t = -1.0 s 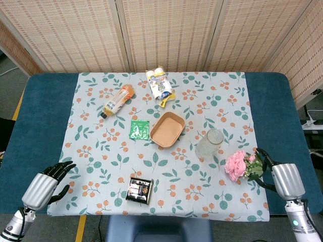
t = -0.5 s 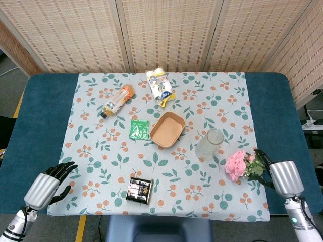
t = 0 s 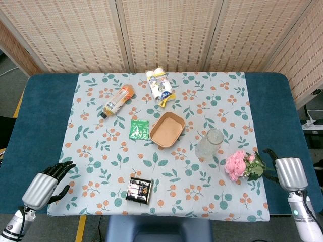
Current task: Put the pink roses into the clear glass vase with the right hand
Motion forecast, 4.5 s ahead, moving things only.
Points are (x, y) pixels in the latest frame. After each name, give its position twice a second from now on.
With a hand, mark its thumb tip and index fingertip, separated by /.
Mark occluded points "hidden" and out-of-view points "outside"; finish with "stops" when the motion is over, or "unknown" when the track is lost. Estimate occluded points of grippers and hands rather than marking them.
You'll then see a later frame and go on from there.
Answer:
pink rose bouquet: (245, 165) (245, 165) (240, 164) (236, 164) (221, 160) (216, 150) (219, 143) (223, 140) (218, 140) (216, 139)
right robot hand: (262, 174)/(263, 151) (253, 176)/(254, 154) (246, 171)/(244, 153) (245, 165)/(241, 150) (232, 157)/(227, 142) (227, 148)/(223, 134) (229, 143)/(226, 130) (232, 142)/(230, 129) (226, 154)/(229, 109) (250, 162)/(253, 141)

